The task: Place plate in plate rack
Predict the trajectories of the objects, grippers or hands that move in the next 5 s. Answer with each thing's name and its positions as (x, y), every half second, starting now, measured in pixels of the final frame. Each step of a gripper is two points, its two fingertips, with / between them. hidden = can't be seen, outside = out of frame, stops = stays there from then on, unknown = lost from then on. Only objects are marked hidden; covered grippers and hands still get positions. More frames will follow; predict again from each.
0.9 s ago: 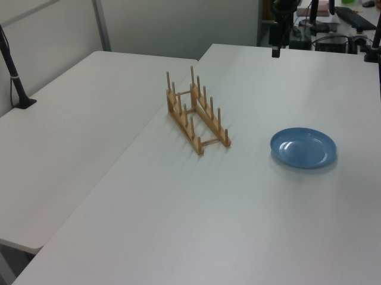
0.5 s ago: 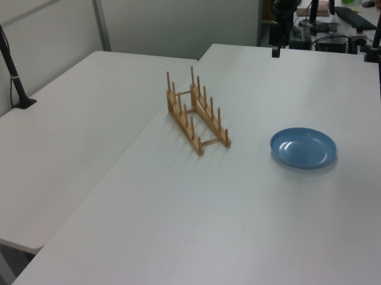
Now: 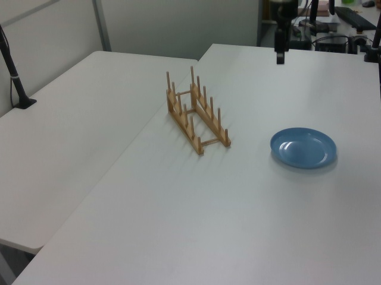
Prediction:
blue plate: (304, 148) (304, 148) (305, 146) (299, 139) (260, 106) (210, 69) (192, 64) (195, 83) (201, 93) stops
wooden plate rack: (196, 115) (196, 115) (196, 115) (196, 115) (196, 115) (196, 115) (196, 115) (203, 114) stops
gripper: (285, 52)/(280, 64) (293, 104)/(303, 115) (298, 131)/(302, 135) (295, 126)/(296, 127) (263, 85)/(263, 86) (222, 48)/(222, 49) (212, 37)/(211, 38) (212, 64)/(212, 65) (214, 60)/(206, 74) (216, 51)/(201, 69) (250, 53)/(240, 68)

